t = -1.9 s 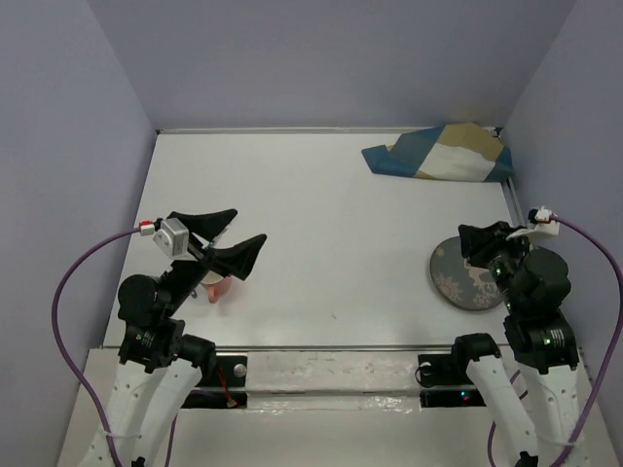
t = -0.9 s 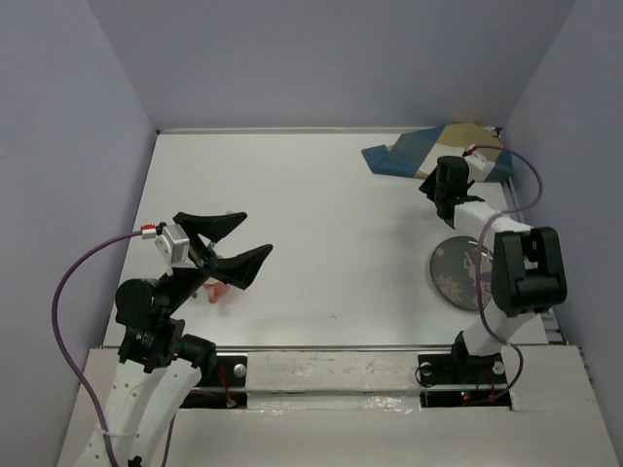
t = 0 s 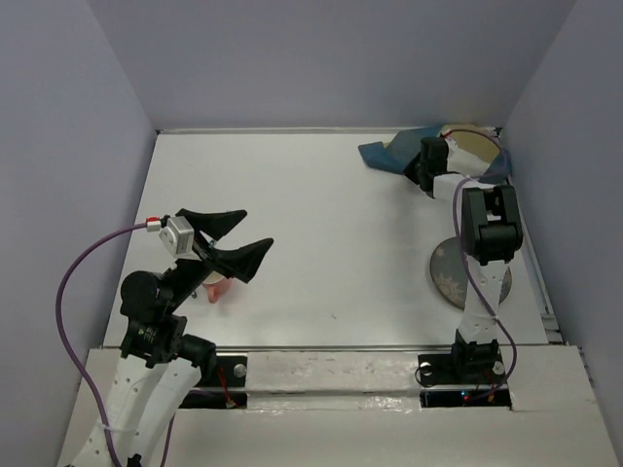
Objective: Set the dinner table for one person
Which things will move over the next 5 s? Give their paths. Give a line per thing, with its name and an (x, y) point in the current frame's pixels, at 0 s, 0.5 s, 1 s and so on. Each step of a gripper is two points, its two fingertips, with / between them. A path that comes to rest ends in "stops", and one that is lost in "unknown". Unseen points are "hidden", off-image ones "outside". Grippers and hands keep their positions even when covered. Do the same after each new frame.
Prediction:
blue and tan placemat: (440, 154) (402, 166) (354, 211) (357, 211) (358, 203) (358, 203) (358, 203) (357, 203) (353, 204) (349, 206) (329, 210)
robot's left gripper: (247, 210)/(273, 236) (243, 209)/(270, 230) (240, 205)/(269, 216) (284, 223)/(310, 223) (310, 218)/(325, 215) (308, 221)/(320, 217) (314, 214)/(321, 210) (313, 212)/(313, 212) (307, 206)/(307, 206) (306, 195)/(306, 195) (300, 169)/(300, 169)
robot's right gripper: (410, 170)/(410, 170) (407, 133)/(407, 133) (364, 145)/(367, 147) (374, 168)/(388, 173) (389, 221)/(395, 222) (385, 234)/(391, 236) (383, 236)/(388, 237) (381, 239)/(387, 240) (380, 248)/(393, 252) (379, 259)/(396, 265) (358, 265)/(372, 270)

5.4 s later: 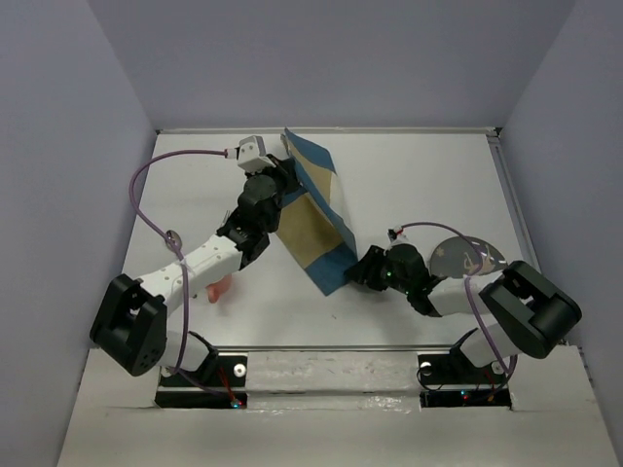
blue and tan placemat: (315, 212) (310, 210) (320, 176) (335, 149) (334, 187) (336, 209) (325, 198) (335, 198) (328, 147) (327, 157) (326, 197)
robot's left gripper: (291, 159)/(291, 159) (285, 155)/(285, 155) (251, 101)/(251, 101) (255, 120)/(255, 120) (251, 210)/(251, 210) (249, 229)/(249, 229) (236, 162)/(236, 162) (237, 150)/(237, 150) (234, 77)/(234, 77) (248, 175)/(248, 175) (251, 216)/(251, 216)
robot's right gripper: (346, 272)/(354, 275) (350, 264)/(350, 264) (396, 125)/(396, 125) (412, 145)/(412, 145) (388, 235)/(388, 235) (382, 267)/(382, 267) (405, 183)/(405, 183) (407, 165)/(407, 165) (406, 88)/(406, 88) (392, 181)/(392, 181) (381, 247)/(381, 247)

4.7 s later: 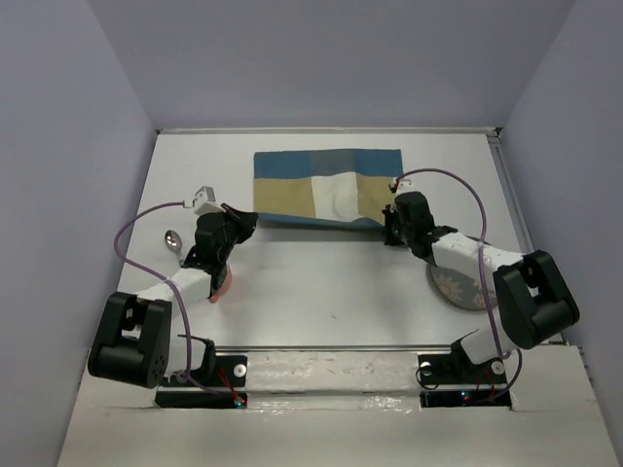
blue and tan placemat: (327, 189) (325, 202) (325, 212) (323, 218) stops
robot's left gripper: (253, 212)/(253, 212) (249, 224)/(249, 224) (230, 218)/(243, 211) (224, 205)/(243, 197) (200, 181)/(231, 179) (204, 189)/(237, 189) (203, 192)/(237, 195) (199, 193)/(234, 195) (199, 194)/(234, 197) (209, 199)/(243, 207) (213, 206)/(246, 218)
robot's right gripper: (386, 230)/(386, 230) (379, 253)/(379, 253) (373, 259)/(398, 259) (380, 248)/(387, 248) (389, 261)/(394, 262) (398, 243)/(416, 250) (378, 257)/(378, 257) (363, 265)/(363, 265) (372, 245)/(395, 249) (497, 245)/(509, 269) (511, 279)/(517, 311)

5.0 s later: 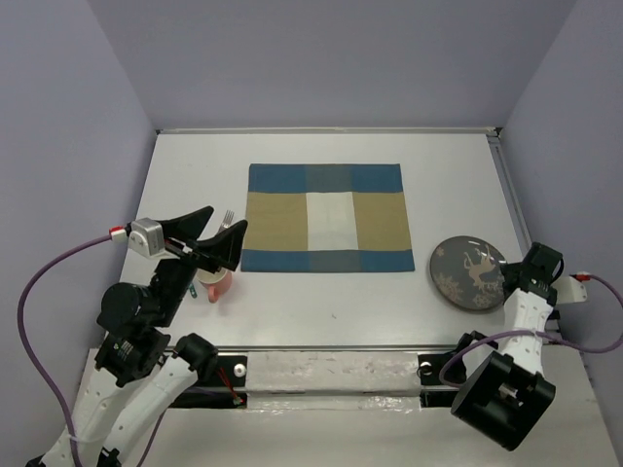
grey reindeer plate: (470, 273) (462, 260) (467, 248) (456, 214) (343, 213) (315, 216) (314, 218) (314, 221) stops
robot's left gripper: (213, 206)/(246, 218) (215, 206)/(248, 218) (224, 203)/(257, 214) (220, 200)/(254, 210) (214, 198)/(249, 204) (211, 197)/(247, 202) (210, 197)/(246, 201) (210, 197)/(246, 201) (207, 197)/(243, 201) (169, 202)/(207, 198) (162, 204)/(199, 197)
robot's right gripper: (511, 279)/(517, 311) (482, 271)/(482, 291) (479, 272)/(479, 272) (474, 241)/(474, 241) (372, 205)/(372, 205) (345, 216)/(345, 216) (343, 218)/(343, 218) (340, 219)/(345, 226) (347, 211)/(365, 223) (283, 232)/(304, 227) (212, 255)/(235, 242)

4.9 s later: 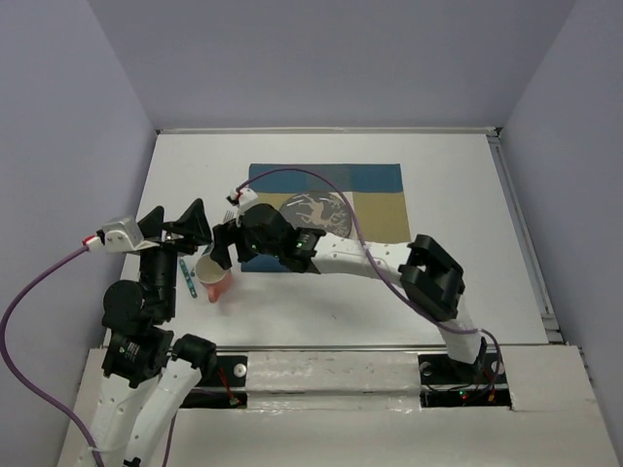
pink mug: (214, 276) (218, 279) (282, 205) (359, 171) (380, 165) (383, 168) stops
robot's left gripper: (162, 204)/(199, 197) (162, 204)/(199, 198) (166, 204)/(203, 199) (174, 203)/(211, 201) (178, 202)/(215, 200) (179, 202)/(215, 200) (179, 202)/(216, 198) (193, 205)/(229, 196) (191, 228)/(221, 221) (199, 241)/(219, 238) (204, 243)/(218, 241)
robot's right gripper: (212, 253)/(237, 239) (227, 266)/(227, 266) (275, 216)/(277, 215) (387, 157)/(389, 157) (393, 163)/(395, 163) (396, 167)/(398, 167) (392, 157)/(405, 157) (392, 156)/(408, 158) (379, 204)/(393, 205) (385, 204)/(397, 204) (385, 204)/(397, 204)

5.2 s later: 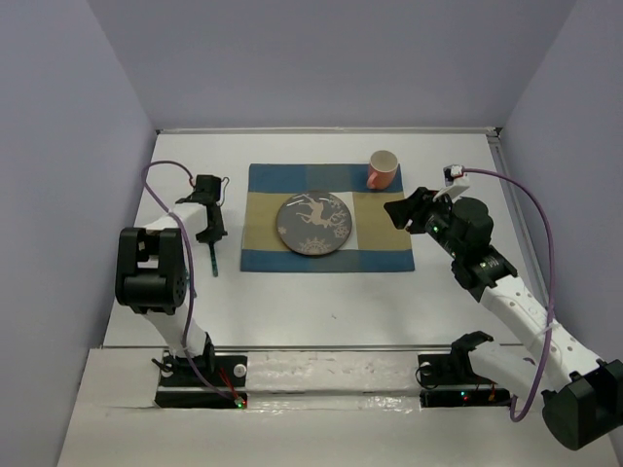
green-handled fork: (212, 242) (215, 222) (254, 214) (260, 222) stops
green-handled spoon: (182, 264) (182, 264) hidden hidden hidden hidden (182, 264) (182, 264) (183, 256) (239, 235) (342, 211)
robot's left gripper: (211, 241)/(212, 241) (215, 215)/(215, 215) (262, 214)/(262, 214) (262, 215)/(262, 215) (259, 218)/(266, 219) (230, 207)/(248, 205) (172, 255)/(185, 249) (175, 262)/(185, 256) (179, 250)/(181, 249) (244, 204)/(247, 203) (347, 195)/(349, 195)
robot's right gripper: (385, 204)/(397, 204) (381, 207)/(393, 207) (380, 210)/(392, 211) (380, 210)/(392, 211) (379, 211)/(392, 211) (379, 211)/(391, 211) (378, 212)/(391, 212) (378, 211)/(391, 212) (377, 212)/(389, 213) (385, 210)/(397, 211) (405, 203)/(419, 205)

